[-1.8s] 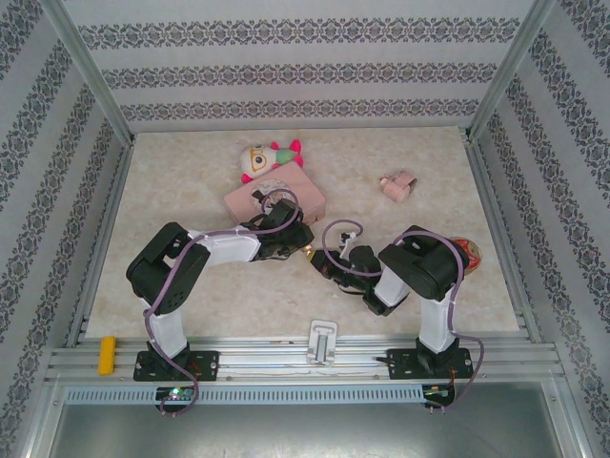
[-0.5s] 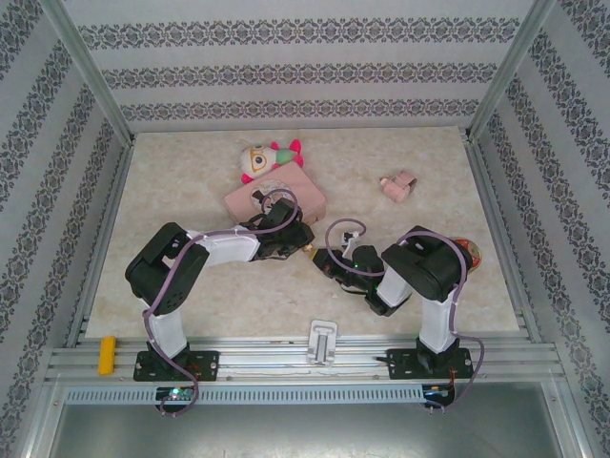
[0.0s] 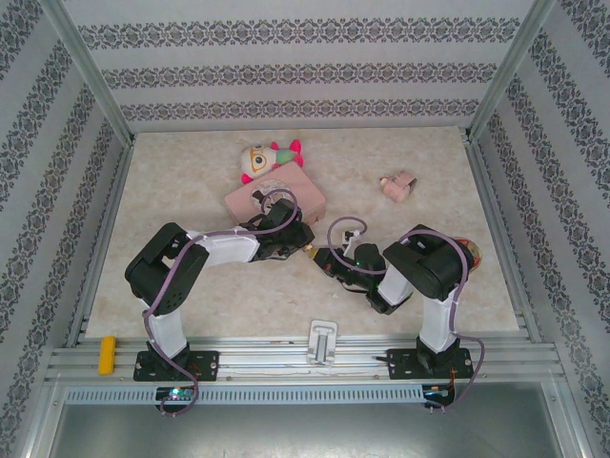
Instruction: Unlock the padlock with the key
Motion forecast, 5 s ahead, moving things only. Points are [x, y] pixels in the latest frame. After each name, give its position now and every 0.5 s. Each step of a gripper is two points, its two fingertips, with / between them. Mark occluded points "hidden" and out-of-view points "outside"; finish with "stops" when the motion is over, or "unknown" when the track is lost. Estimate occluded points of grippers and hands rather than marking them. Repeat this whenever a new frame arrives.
brass padlock: [309, 250] [309, 249] [307, 247] [305, 245] [305, 245] [306, 244] [307, 244] [309, 243] [313, 238] [313, 232] [312, 229]
pink tin box: [275, 203] [275, 203] [274, 202] [272, 201] [272, 201] [272, 201] [271, 201] [270, 200] [269, 197] stops
white, green and pink plush toy: [269, 159] [269, 159] [268, 158] [267, 157] [267, 157] [267, 157] [267, 157] [265, 156] [262, 153] stops
robot's left gripper: [304, 243]/[310, 239] [303, 242]/[310, 238] [303, 242]/[310, 238] [301, 240]/[307, 236] [302, 239]/[308, 235] [304, 239]/[310, 234] [303, 238]/[308, 234] [303, 236]/[308, 232] [301, 245]/[317, 231] [298, 239]/[312, 227] [293, 230]/[304, 220]
robot's right gripper: [313, 253]/[313, 253] [311, 252]/[311, 252] [311, 251]/[311, 251] [308, 248]/[308, 248] [309, 248]/[309, 248] [310, 247]/[311, 247] [309, 246]/[309, 247] [309, 244]/[309, 244] [312, 235]/[312, 235] [312, 228]/[312, 228] [311, 226]/[311, 226]

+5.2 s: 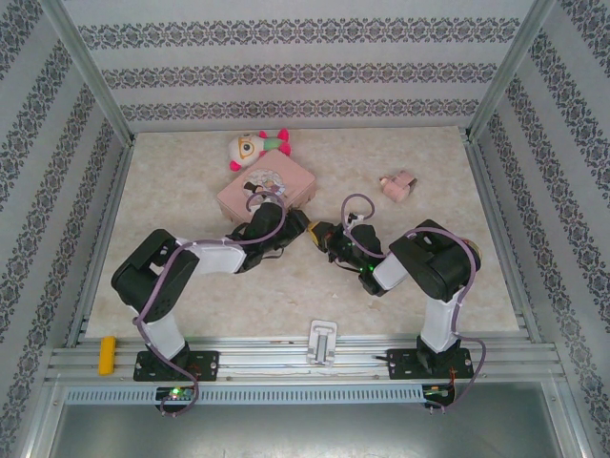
brass padlock: [312, 228] [310, 227] [310, 226] [303, 234] [292, 243] stops
pink tin box: [267, 193] [266, 191] [266, 190] [268, 196] [268, 204] stops
robot's left gripper: [294, 228]/[305, 219] [298, 222]/[305, 216] [302, 219]/[303, 218] [294, 235]/[296, 233] [290, 244]/[291, 243] stops
robot's right gripper: [311, 226]/[311, 226] [309, 224]/[309, 224] [308, 225]/[308, 225] [317, 230]/[319, 235] [312, 245]/[321, 244] [301, 269]/[307, 265] [297, 268]/[302, 263] [297, 260]/[303, 255] [299, 255]/[304, 250] [296, 256]/[302, 250] [289, 250]/[295, 244]

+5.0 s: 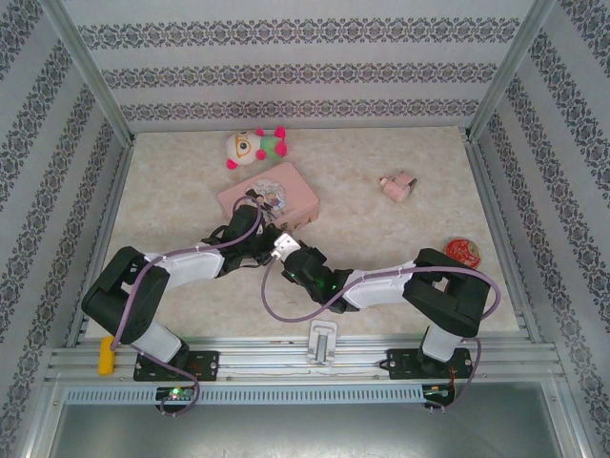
robot's left gripper: [290, 245]/[291, 243] [290, 245]/[291, 243] [290, 245]/[292, 243] [290, 243]/[291, 242] [288, 242]/[290, 240] [290, 241]/[292, 239] [289, 245]/[296, 238] [281, 253]/[301, 234] [277, 245]/[298, 228] [241, 226]/[267, 211] [210, 226]/[238, 211]
robot's right gripper: [289, 250]/[295, 244] [292, 250]/[298, 245] [293, 251]/[300, 245] [293, 249]/[293, 248] [292, 246]/[292, 246] [294, 246]/[294, 246] [299, 243]/[299, 243] [304, 240]/[305, 240] [300, 237]/[307, 238] [305, 237]/[316, 237] [307, 240]/[323, 238]

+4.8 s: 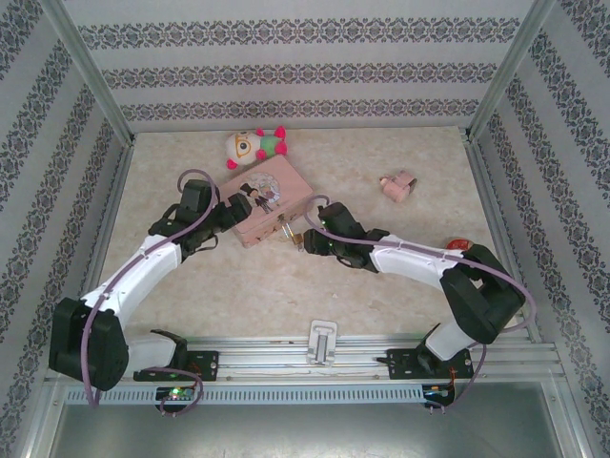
brass padlock: [295, 237] [294, 236] [292, 236] [291, 236] [291, 235] [293, 234] [293, 237] [293, 249] [301, 254] [302, 252] [303, 249]
pink tin box: [263, 199] [263, 199] [263, 199] [263, 199] [263, 199] [263, 199] [264, 201] [270, 208] [277, 214] stops
robot's left gripper: [217, 223]/[244, 207] [206, 228]/[234, 211] [209, 231]/[236, 215] [210, 232]/[237, 215] [210, 232]/[237, 215] [210, 230]/[236, 212] [210, 217]/[235, 202] [215, 221]/[242, 209] [220, 226]/[251, 215] [226, 230]/[257, 220] [224, 238]/[256, 229]
robot's right gripper: [309, 239]/[324, 238] [303, 240]/[319, 238] [297, 242]/[312, 240] [294, 240]/[309, 238] [295, 242]/[308, 237] [298, 241]/[305, 239] [297, 243]/[303, 241] [297, 259]/[302, 259] [305, 262]/[310, 263] [302, 261]/[306, 262] [301, 258]/[305, 260]

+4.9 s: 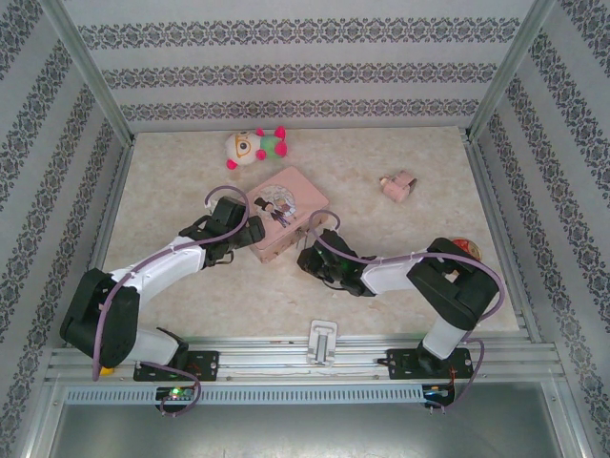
brass padlock: [303, 250] [302, 247] [301, 244] [300, 242] [302, 238] [301, 236] [300, 235] stops
robot's right gripper: [301, 258]/[305, 260] [300, 256]/[303, 258] [299, 253]/[301, 256] [298, 251]/[300, 254] [300, 248]/[302, 251] [298, 246]/[300, 249] [297, 241]/[299, 244] stops

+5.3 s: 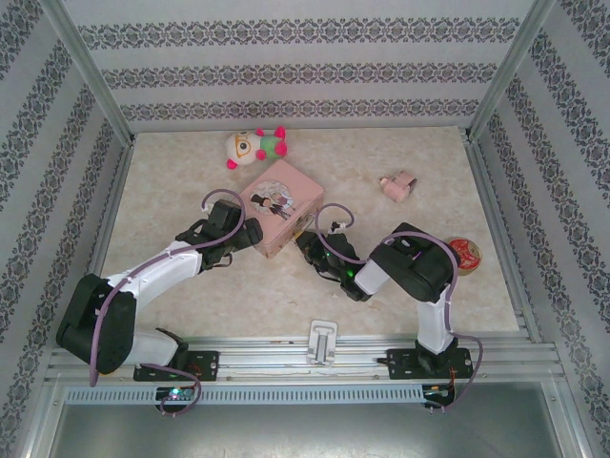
brass padlock: [301, 230] [301, 229] [301, 229] [305, 229] [316, 227] [344, 223] [352, 234] [332, 250] [326, 243] stops
robot's left gripper: [225, 241]/[254, 231] [225, 241]/[254, 231] [225, 241]/[254, 231] [226, 241]/[254, 231] [227, 240]/[253, 231] [222, 242]/[253, 231] [221, 244]/[251, 231] [219, 236]/[247, 219] [220, 235]/[247, 217] [222, 236]/[249, 217] [224, 231]/[251, 213]
robot's right gripper: [298, 236]/[299, 239] [298, 235]/[300, 238] [299, 233]/[300, 236] [299, 232]/[300, 235] [313, 231]/[314, 234] [332, 231]/[334, 233] [364, 246]/[368, 247] [357, 249]/[357, 249] [336, 247]/[355, 245] [323, 236]/[346, 234] [327, 245]/[348, 242]

